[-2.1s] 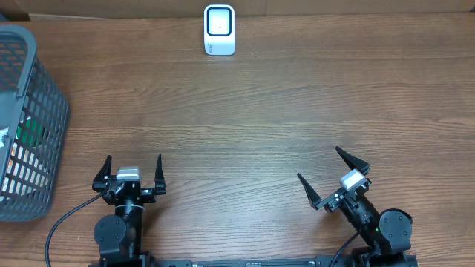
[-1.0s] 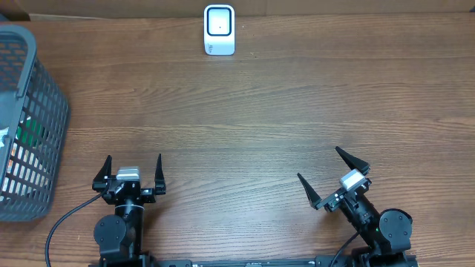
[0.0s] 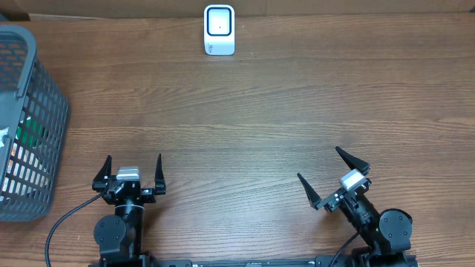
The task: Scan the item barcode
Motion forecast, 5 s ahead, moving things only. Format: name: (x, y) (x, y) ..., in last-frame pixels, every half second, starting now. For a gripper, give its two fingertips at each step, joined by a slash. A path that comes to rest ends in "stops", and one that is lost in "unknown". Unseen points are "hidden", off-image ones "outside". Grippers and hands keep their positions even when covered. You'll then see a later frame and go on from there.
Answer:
robot's left gripper: (112, 157)/(154, 156) (112, 157)/(154, 156) (112, 157)/(154, 156) (107, 161)/(150, 158) (89, 138)/(138, 135) (88, 92)/(136, 88) (33, 81)/(79, 60) outside outside/(4, 103) (7, 149)/(32, 120) (20, 148)/(42, 122)

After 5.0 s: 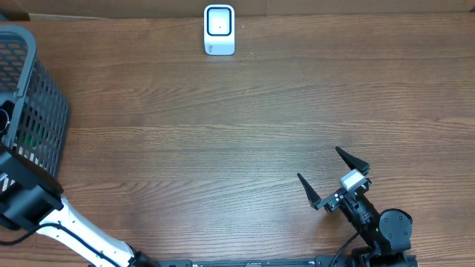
jar with green lid: (30, 133) (27, 133) (15, 123) (6, 116) hidden (121, 39) (193, 95) (227, 116) (243, 120) (229, 121) (219, 125)
robot's left gripper: (20, 148)/(42, 122) (26, 146)/(47, 126) (29, 143)/(44, 128) outside outside (98, 42)/(124, 36) (179, 89)/(200, 87) (219, 109)/(237, 109) (245, 108)/(263, 109) (234, 115)/(252, 117) (208, 123)/(229, 123)

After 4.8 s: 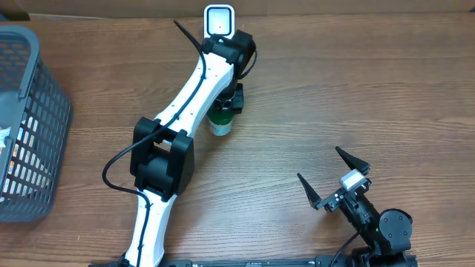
jar with green lid: (220, 122) (217, 131) stops
orange tissue pack: (10, 153) (10, 153) (10, 153) (10, 153) (10, 153) hidden hidden hidden hidden hidden (174, 154)
robot's left gripper: (211, 114)/(229, 114) (197, 121)/(228, 121) (62, 69)/(104, 44) outside outside (3, 174)/(13, 159) (3, 167)/(7, 161) outside (20, 68)/(30, 60) (146, 114)/(157, 111) (169, 136)/(187, 132)

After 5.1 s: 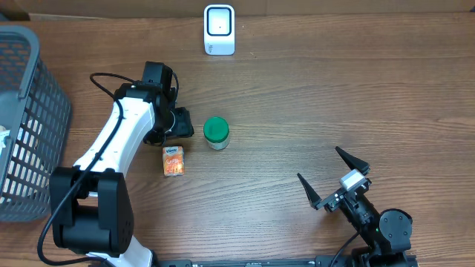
white pouch: (21, 159) (21, 159) (21, 159) (21, 159) (21, 159) (21, 158) (21, 153) (20, 144) (17, 127) (10, 76) (100, 41)
robot's left gripper: (169, 136)/(189, 132) (138, 86)/(161, 79) outside/(7, 81) outside outside outside/(11, 163) outside/(23, 160) (22, 168)/(23, 168) outside outside (81, 44)/(81, 44)

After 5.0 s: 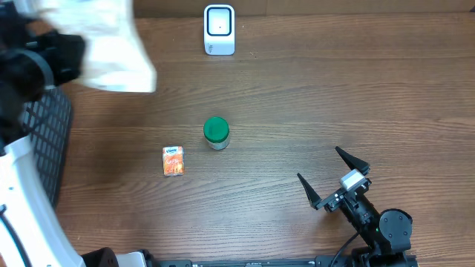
white pouch: (100, 41) (235, 79) (258, 116) (265, 129) stops
teal packet: hidden (4, 154) (4, 154) (4, 154) (4, 154) (4, 154) hidden hidden hidden (4, 143) (4, 138)
robot's left gripper: (81, 44)/(81, 44) (217, 86)/(218, 86) (246, 120)/(246, 120) (233, 133)/(255, 128) (177, 50)/(209, 41) outside outside outside outside/(12, 158) outside/(17, 156) (13, 166)/(13, 166)

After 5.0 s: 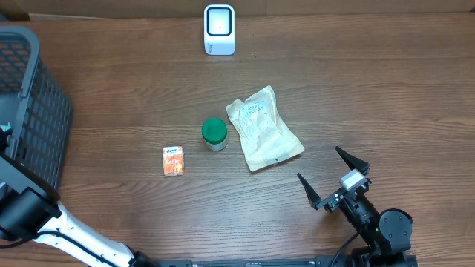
teal packet: (4, 138) (1, 132) (33, 142) (33, 142) (33, 142) (33, 142) (34, 144) hidden (60, 64) (129, 102) (185, 133)
robot's left gripper: (13, 166)/(13, 166) outside outside outside (15, 156)/(38, 125) (36, 160)/(49, 144) (34, 153)/(38, 148) outside (79, 81)/(85, 77) (159, 111)/(167, 109) (169, 136)/(191, 129)

